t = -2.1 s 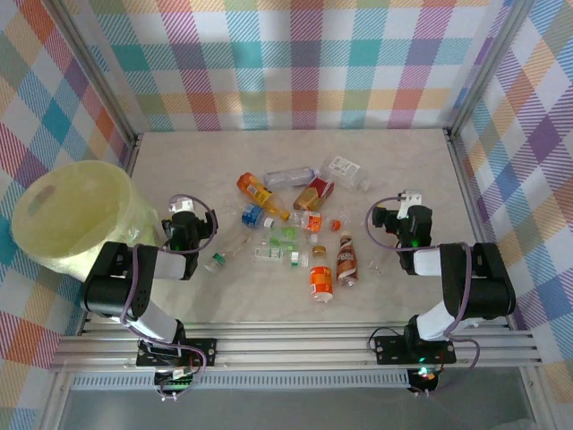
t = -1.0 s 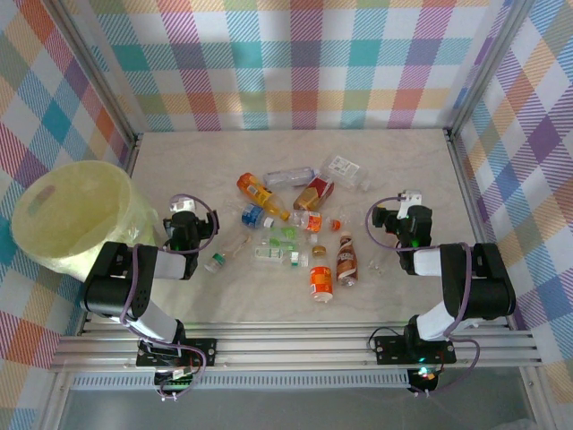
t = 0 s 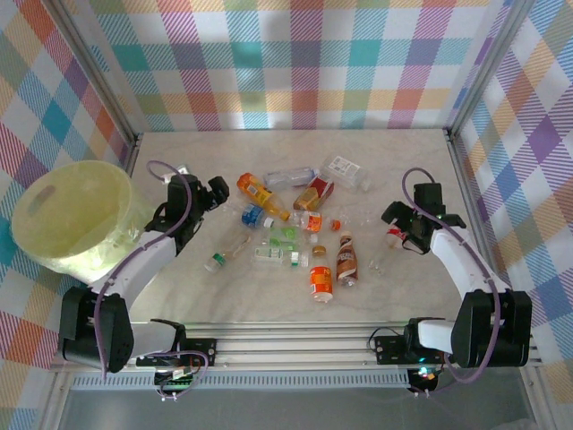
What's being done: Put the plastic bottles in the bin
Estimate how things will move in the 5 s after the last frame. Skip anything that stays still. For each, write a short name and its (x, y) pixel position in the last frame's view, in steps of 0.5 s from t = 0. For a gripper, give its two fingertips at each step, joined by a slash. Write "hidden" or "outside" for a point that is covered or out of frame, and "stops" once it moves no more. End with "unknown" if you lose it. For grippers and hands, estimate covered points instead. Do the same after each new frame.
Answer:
clear cola bottle with red label: (390, 245) (390, 245) (392, 243) (390, 230) (368, 192) (330, 189) (294, 187) (259, 184) (210, 182) (107, 181) hidden
robot's left gripper: (192, 198)/(219, 184) (214, 206)/(238, 191) (233, 201)/(258, 189) (239, 195)/(264, 184) (282, 183)/(303, 174) (321, 174)/(335, 170) (330, 173)/(338, 172) (296, 171)/(310, 168) (201, 161)/(222, 157) (66, 152)/(94, 138) (35, 185)/(55, 169)
robot's right gripper: (391, 217)/(416, 236) (381, 237)/(404, 255) (382, 246)/(401, 260) (383, 235)/(396, 243) (356, 203)/(366, 203) (322, 207)/(328, 204) (313, 205)/(317, 201) (316, 202)/(334, 196) (338, 194)/(366, 193) (342, 187)/(371, 188) (345, 189)/(376, 188)

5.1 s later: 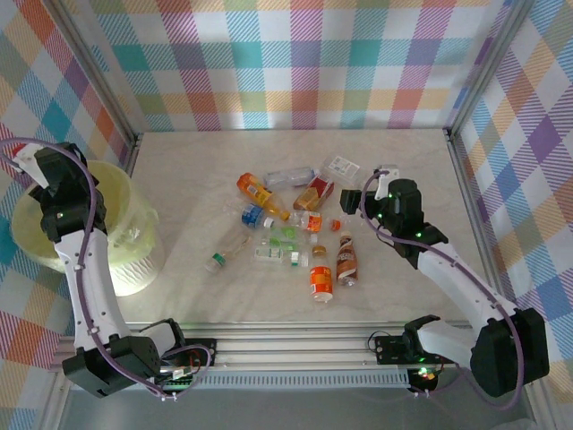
brown coffee bottle: (346, 260) (346, 260) (346, 260) (346, 260) (346, 260) (346, 260) (346, 260) (346, 260) (348, 258) (347, 247) (336, 220)
white bin with yellow liner: (88, 228) (100, 225) (110, 223) stops
robot's left gripper: (46, 188)/(64, 172) (91, 178)/(107, 164) (114, 182)/(135, 170) (109, 186)/(136, 171) (82, 194)/(110, 165) (104, 180)/(131, 153) (168, 158)/(197, 142) (232, 156)/(261, 146) (252, 167)/(280, 156) (261, 180)/(287, 167) (282, 192)/(306, 182)
robot's right gripper: (346, 191)/(376, 189) (346, 191)/(376, 189) (344, 193)/(374, 191) (346, 197)/(376, 196) (352, 208)/(382, 212) (351, 237)/(379, 244) (340, 265)/(367, 271) (338, 273)/(363, 277) (338, 274)/(359, 274) (341, 267)/(357, 267) (330, 240)/(344, 238)

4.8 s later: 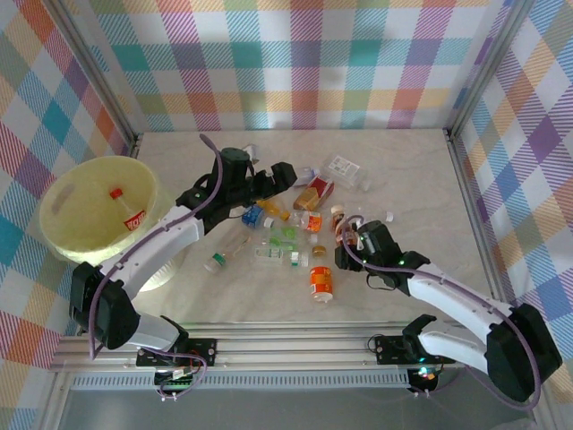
brown coffee bottle: (345, 234) (325, 210) (313, 205) (307, 204) (290, 202) (269, 202) hidden hidden hidden hidden hidden
robot's left gripper: (269, 188)/(293, 175) (298, 197)/(320, 189) (316, 203)/(329, 196) (312, 201)/(321, 197) (293, 199)/(304, 195) (259, 186)/(273, 183) (212, 160)/(228, 157) (115, 143)/(135, 134) (47, 197)/(63, 184) (49, 224)/(67, 210) (46, 228)/(71, 207)
robot's right gripper: (338, 254)/(354, 253) (319, 231)/(332, 228) (306, 229)/(317, 223) (300, 229)/(315, 221) (298, 231)/(319, 220) (311, 226)/(337, 215) (316, 222)/(344, 213) (320, 221)/(348, 213) stops

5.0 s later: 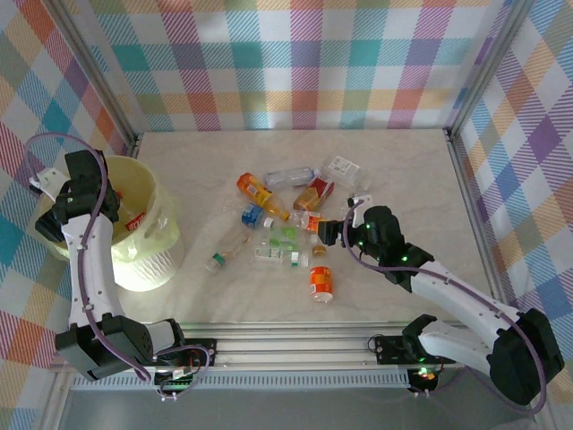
clear bottle with dark green label: (228, 250) (228, 250) (228, 250) (228, 250) (228, 250) (228, 250) (228, 250) (227, 247) (227, 227) (228, 197) (189, 170)
robot's left gripper: (46, 228)/(70, 207) (54, 208)/(87, 177) (163, 155)/(201, 143) (222, 184)/(257, 185) (227, 217)/(257, 227) (220, 230)/(248, 241) (227, 234)/(248, 244) (227, 233)/(242, 239) (228, 210)/(245, 215) (223, 174)/(241, 175) (177, 138)/(199, 134)

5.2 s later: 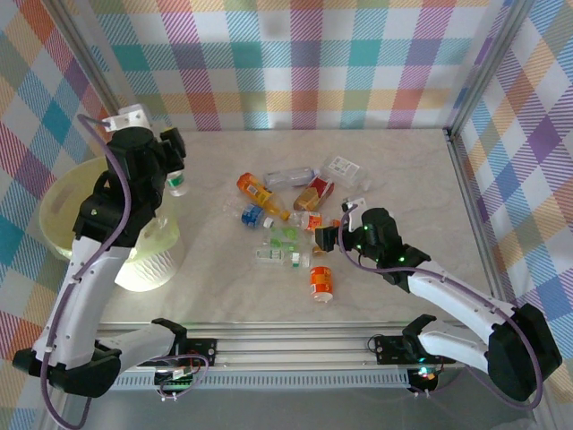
clear bottle with dark green label: (169, 160) hidden (84, 217) hidden hidden hidden hidden hidden hidden hidden hidden
robot's left gripper: (143, 139)/(167, 132) (62, 157)/(86, 143) (52, 214)/(71, 198) (78, 219)/(96, 206) (93, 222)/(115, 207) (92, 216)/(124, 194) (101, 194)/(135, 171) (149, 168)/(180, 149) (227, 153)/(254, 144) (224, 158)/(252, 143) (228, 159)/(255, 144)
robot's right gripper: (318, 228)/(345, 218) (310, 234)/(334, 219) (310, 235)/(333, 219) (310, 235)/(333, 218) (310, 234)/(334, 218) (313, 235)/(337, 220) (320, 240)/(346, 232) (326, 260)/(354, 260) (322, 286)/(350, 282) (314, 293)/(344, 287) (322, 291)/(341, 286)

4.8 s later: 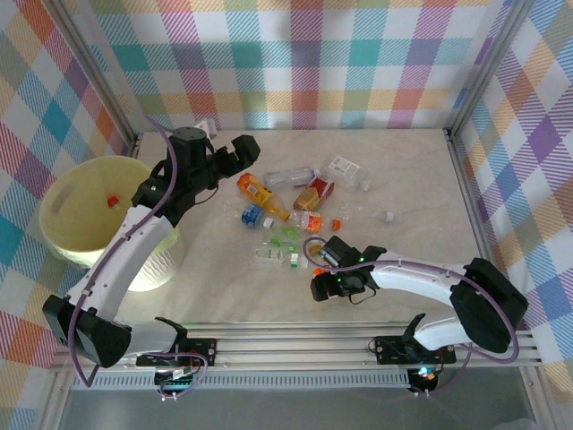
orange-label bottle with gold cap: (322, 271) (334, 263) (333, 231) (318, 198) (307, 189) (304, 186) (293, 182) (265, 172) (223, 154) hidden (112, 202)
robot's left gripper: (227, 160)/(254, 145) (233, 156)/(260, 143) (254, 162)/(283, 152) (271, 173)/(296, 163) (295, 177)/(316, 172) (305, 182)/(317, 179) (299, 176)/(312, 174) (261, 164)/(278, 162) (171, 140)/(195, 135) (81, 164)/(105, 151) (85, 202)/(102, 186)
robot's right gripper: (318, 293)/(342, 288) (330, 282)/(347, 278) (329, 254)/(345, 251) (310, 219)/(323, 215) (299, 210)/(310, 204) (296, 209)/(306, 203) (294, 213)/(311, 201) (308, 211)/(332, 198) stops

